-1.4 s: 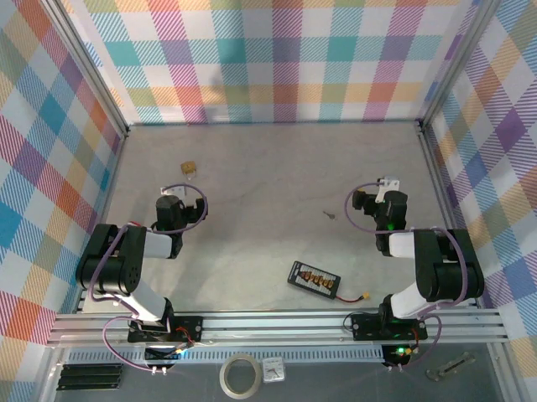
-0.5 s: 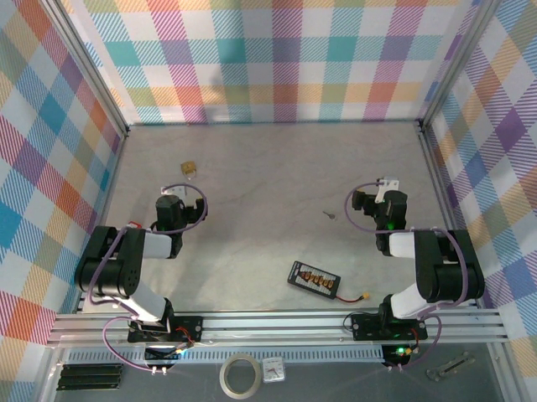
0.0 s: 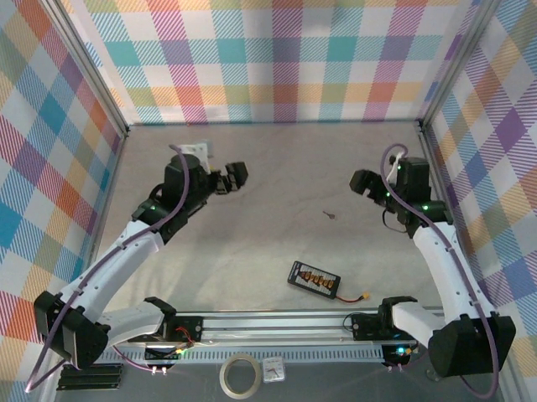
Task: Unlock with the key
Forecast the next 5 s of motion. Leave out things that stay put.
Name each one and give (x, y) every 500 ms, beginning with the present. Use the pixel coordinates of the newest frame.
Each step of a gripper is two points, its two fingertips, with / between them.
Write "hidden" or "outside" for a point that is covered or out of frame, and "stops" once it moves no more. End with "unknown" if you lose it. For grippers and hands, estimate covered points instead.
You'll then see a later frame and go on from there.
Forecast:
robot's left gripper: (213, 168)/(241, 165) (238, 217)/(264, 220) (234, 223)/(261, 224) (233, 222)/(260, 223) (232, 222)/(259, 223) (232, 224)/(259, 225) (247, 229)/(273, 230) (288, 227)/(306, 222) (291, 226)/(309, 220) (280, 227)/(300, 223) (276, 228)/(297, 223)
robot's right gripper: (356, 179)/(380, 190) (338, 221)/(349, 229) (332, 215)/(341, 221) (329, 217)/(338, 223) (329, 217)/(338, 222) (334, 219)/(337, 220) (335, 219)/(335, 219) (334, 215)/(335, 216) (332, 218)/(341, 221) (331, 213)/(340, 214) (329, 214)/(338, 215)

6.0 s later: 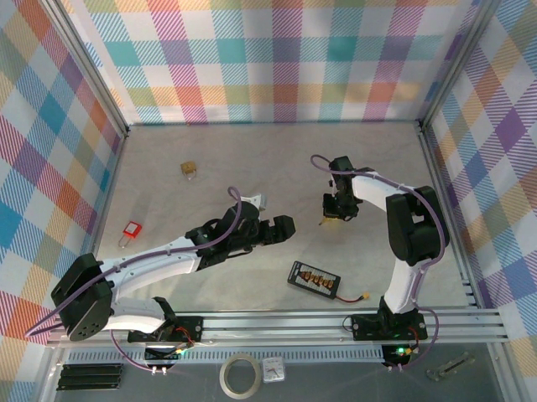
small metal key: (323, 221) (323, 222) (324, 225) (324, 225) (324, 225) (324, 223) (323, 214) (322, 205) (322, 205) (321, 208) (320, 210)
robot's left gripper: (272, 230)/(293, 226) (274, 234)/(296, 230) (281, 235)/(302, 232) (283, 236)/(304, 232) (282, 235)/(302, 231) (281, 234)/(302, 230) (279, 235)/(300, 231) (300, 221)/(316, 214) (311, 214)/(320, 208) (311, 211)/(318, 206) (315, 210)/(317, 208)
robot's right gripper: (329, 217)/(331, 217) (330, 219)/(330, 219) (332, 217)/(333, 218) (325, 224)/(338, 226) (326, 226)/(337, 227) (328, 226)/(330, 226) (331, 227)/(332, 227) (329, 203)/(330, 203) (322, 208)/(323, 208) (322, 209)/(322, 210) (322, 212)/(322, 213)

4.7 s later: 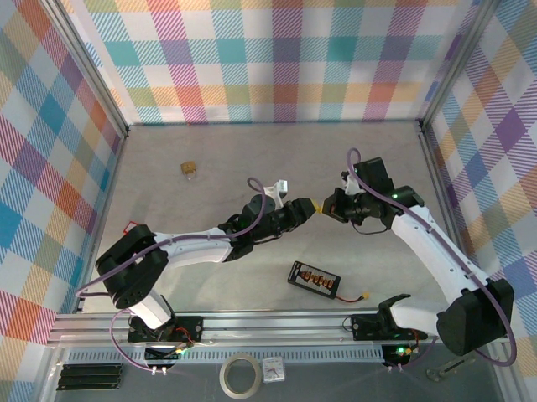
small metal key: (321, 209) (320, 211) (317, 212) (315, 208) (313, 205) stops
robot's left gripper: (312, 210)/(317, 206) (317, 208)/(317, 208) (316, 208)/(316, 208) (309, 202)/(310, 202) (312, 197)/(312, 197) stops
robot's right gripper: (322, 211)/(322, 211) (322, 213)/(322, 213) (319, 204)/(333, 211) (316, 207)/(321, 206) (314, 210)/(317, 208) (311, 208)/(313, 207) stops

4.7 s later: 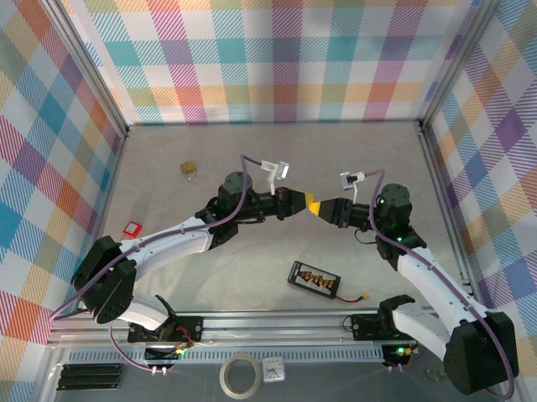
small metal key: (311, 204) (311, 204) (310, 211) (309, 217) (309, 223) (310, 225) (310, 225) (310, 225) (310, 226) (316, 229) (323, 233)
brass padlock: (189, 170) (189, 170) hidden hidden hidden (189, 170) (189, 170) (189, 170) (191, 173) (197, 177) hidden
robot's left gripper: (314, 198)/(314, 198) (310, 197)/(313, 198) (261, 181)/(285, 178) (199, 187)/(228, 177) (177, 176)/(200, 166) (177, 174)/(198, 164) (178, 172)/(198, 164) (180, 175)/(197, 168) (185, 173)/(196, 170) (210, 180)/(221, 180) (252, 200)/(259, 209)
robot's right gripper: (309, 206)/(310, 206) (310, 207)/(310, 207) (313, 212)/(313, 211) (311, 219)/(311, 219) (313, 228)/(313, 227) (313, 230)/(313, 230) (313, 231)/(313, 230) (313, 230)/(314, 230) (313, 230)/(314, 230) (317, 232)/(317, 232) (324, 235)/(325, 235)

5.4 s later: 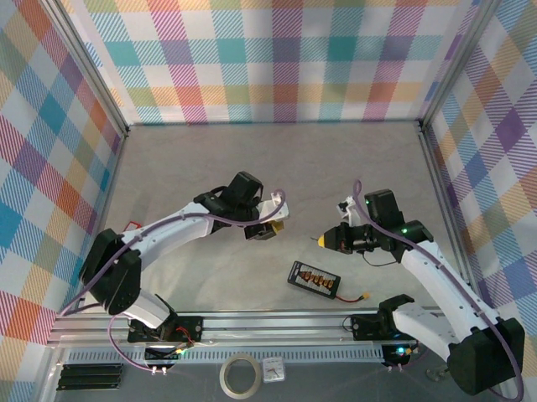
small metal key: (317, 240) (312, 240) (308, 244) (305, 245) (304, 245) (304, 246) (306, 247) hidden (308, 240) hidden hidden
brass padlock: (275, 226) (282, 242) (285, 246) (287, 247) (288, 247) (288, 248) hidden hidden (299, 242) (303, 246) (306, 250)
robot's left gripper: (273, 218)/(275, 231) (284, 228)/(284, 242) (289, 236)/(287, 251) (290, 235)/(288, 249) (290, 236)/(288, 250) (289, 237)/(287, 251) (292, 243)/(290, 257) (292, 236)/(292, 250) (297, 234)/(297, 248) (305, 240)/(305, 254) (304, 242)/(304, 256)
robot's right gripper: (320, 243)/(320, 243) (315, 245)/(316, 245) (312, 248)/(312, 248) (309, 248)/(309, 248) (308, 248)/(308, 248) (307, 248)/(307, 248) (302, 253)/(302, 253) (302, 244)/(302, 245) (304, 241)/(311, 248) (309, 240)/(320, 248) (309, 245)/(318, 251)

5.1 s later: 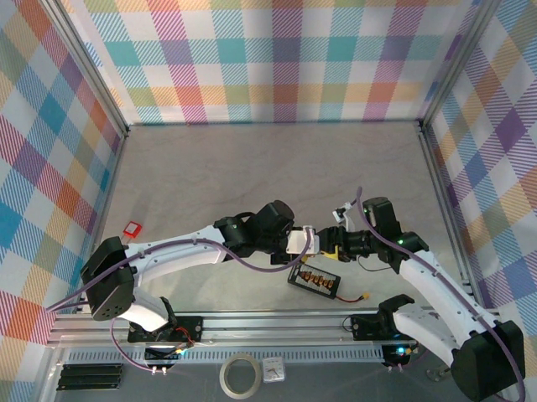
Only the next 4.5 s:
brass padlock: (307, 250) (311, 251) (310, 250) (310, 246) (310, 243) (310, 243) (310, 243) (310, 239) stops
robot's left gripper: (305, 242)/(305, 256) (310, 242)/(309, 256) (305, 232)/(309, 254) (272, 219)/(289, 235) (288, 232)/(299, 240) (293, 240)/(301, 246) (299, 241)/(302, 244) (299, 238)/(299, 238) (281, 225)/(293, 230) (286, 234)/(298, 226)
robot's right gripper: (309, 245)/(317, 250) (308, 247)/(313, 250) (311, 248)/(314, 250) (313, 244)/(315, 245) (313, 242)/(315, 243) (313, 242)/(315, 243) (313, 242)/(315, 243) (313, 240)/(315, 241) (313, 240)/(315, 241) (312, 231)/(315, 232)

